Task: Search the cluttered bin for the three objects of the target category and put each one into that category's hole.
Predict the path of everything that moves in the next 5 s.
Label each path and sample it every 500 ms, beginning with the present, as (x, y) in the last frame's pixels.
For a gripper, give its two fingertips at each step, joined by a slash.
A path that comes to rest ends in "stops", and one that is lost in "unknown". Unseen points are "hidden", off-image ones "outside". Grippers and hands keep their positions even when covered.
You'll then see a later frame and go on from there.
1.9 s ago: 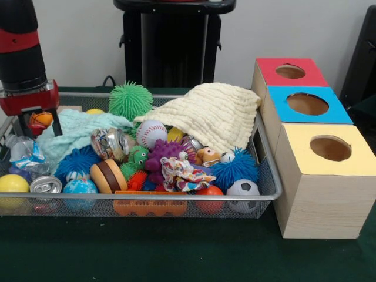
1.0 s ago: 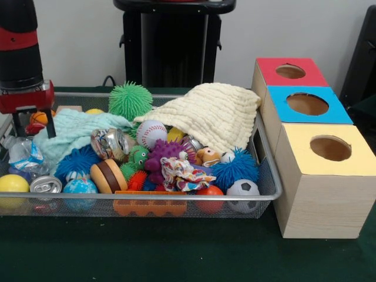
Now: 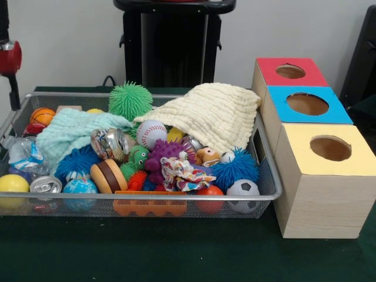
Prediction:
gripper: (7, 109)/outside (34, 125)/(11, 127) (60, 141)/(40, 145) (63, 148)/(43, 151) (55, 145)/(34, 148) (44, 136)/(21, 139) (49, 140)/(26, 143) (52, 158)/(30, 161) (36, 165)/(12, 168) (27, 172)/(3, 174) (16, 177)/outside

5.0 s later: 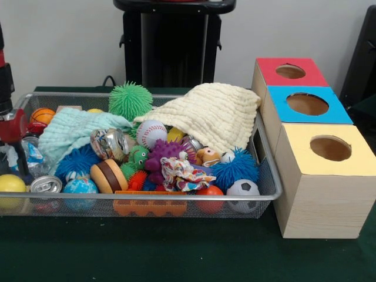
crushed clear plastic bottle: (25, 159) (25, 159) (26, 158) (27, 157) (28, 156) (28, 154) (31, 152) (32, 152) (32, 151) (31, 147) (29, 134)
gripper: (16, 177)/outside (18, 179)/outside (25, 170)/(2, 173) (36, 149)/(13, 153) (39, 149)/(17, 153) (40, 149)/(18, 153) (32, 152)/(31, 152) (34, 152)/(34, 152) (34, 152)/(34, 152) (32, 145)/(32, 145) (30, 130)/(30, 130)

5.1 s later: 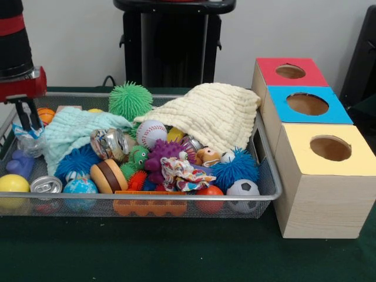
crushed clear plastic bottle: (29, 131) (43, 117) (71, 102) (99, 87) (128, 78) (155, 67) (172, 59) (184, 49) (205, 39) (228, 36) (247, 35)
gripper: (30, 130)/(30, 130) (46, 113)/(46, 113) (73, 101)/(73, 101) (99, 87)/(99, 87) (129, 77)/(129, 77) (154, 67)/(154, 67) (177, 58)/(177, 58) (183, 47)/(183, 47) (205, 37)/(205, 37) (231, 34)/(231, 34) (249, 33)/(249, 33)

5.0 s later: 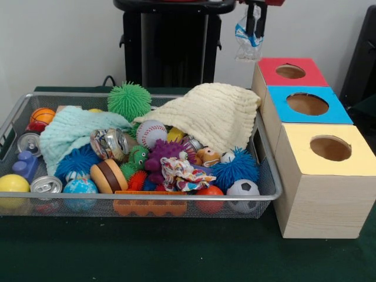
crushed clear plastic bottle: (249, 35) (264, 41) (281, 49) (298, 62) (302, 74) (302, 82) (304, 83) (304, 84) hidden hidden hidden
gripper: (252, 34)/(252, 34) (266, 40)/(266, 40) (284, 48)/(284, 48) (303, 61)/(303, 61) (304, 76)/(304, 76) (305, 80)/(305, 80) (307, 83)/(307, 83) (314, 85)/(299, 80) (314, 85)/(292, 78) (314, 85)/(292, 78) (281, 74)/(260, 67)

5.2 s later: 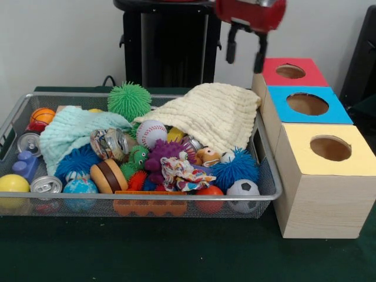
cream towel: (209, 115) (209, 115) (209, 115) (209, 115) (209, 115) (209, 115) (210, 115) (211, 116) (207, 116) (203, 115) (200, 114)
gripper: (247, 69)/(227, 61) (155, 65)/(142, 58) (137, 73)/(125, 66) (160, 82)/(144, 77) (176, 88)/(159, 84) (203, 96)/(185, 93) (214, 106)/(197, 103) (210, 118)/(194, 115) (197, 126)/(197, 126) (194, 126)/(193, 126) (189, 125)/(189, 125)

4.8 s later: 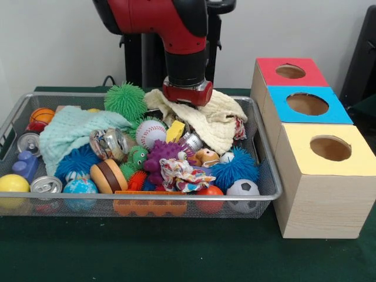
cream towel: (201, 115) (199, 113) (197, 112) (193, 111) (182, 108) (168, 106) (164, 107) (163, 107) (160, 107) (154, 108) (147, 107)
large green spiky ball: (126, 102) (125, 102) (124, 102) (122, 102) (117, 101) (107, 99) (106, 99) (106, 100) (107, 102) (109, 104) (107, 106)
mint green towel: (76, 134) (76, 134) (76, 134) (76, 134) (75, 134) (73, 133) (72, 133) (72, 133) (71, 132) (68, 132) (66, 132)
gripper: (190, 126)/(190, 126) (188, 123)/(188, 123) (183, 122)/(183, 122) (181, 121)/(181, 121) (167, 120)/(167, 120) (155, 122)/(155, 122) (152, 124)/(152, 124) (151, 126)/(151, 126) (150, 127)/(150, 127) (147, 129)/(147, 129) (140, 132)/(140, 132)

